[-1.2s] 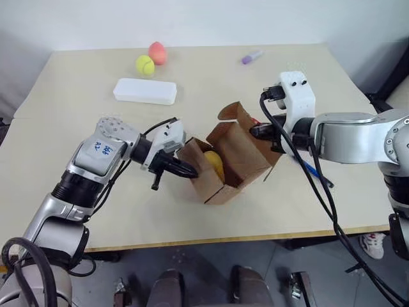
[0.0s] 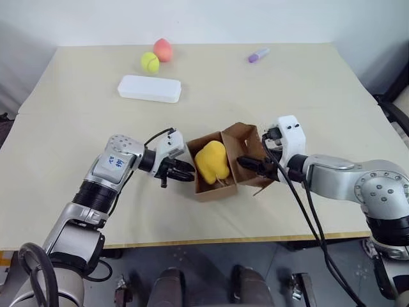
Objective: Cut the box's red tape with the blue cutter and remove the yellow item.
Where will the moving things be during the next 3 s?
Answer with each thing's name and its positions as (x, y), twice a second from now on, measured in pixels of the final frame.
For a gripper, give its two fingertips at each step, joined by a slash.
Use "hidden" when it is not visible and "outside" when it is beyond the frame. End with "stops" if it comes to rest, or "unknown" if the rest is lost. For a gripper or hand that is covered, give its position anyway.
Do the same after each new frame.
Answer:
brown cardboard box: (229, 162) (236, 163) (238, 164) (240, 164) (239, 164) (232, 165) (228, 164)
yellow plush toy: (212, 162) (214, 164) (214, 164) (216, 165) (223, 148) (191, 122) (127, 145)
left gripper: (194, 178)/(196, 170) (188, 173)/(185, 152) (215, 172)/(213, 147) (222, 165)/(221, 151) (228, 141)/(225, 134) (195, 113)/(189, 105) (126, 127)/(117, 117)
right gripper: (236, 159)/(244, 157) (263, 153)/(286, 135) (281, 168)/(299, 141) (290, 187)/(307, 155) (298, 194)/(314, 160) (305, 182)/(318, 146) (313, 167)/(321, 132)

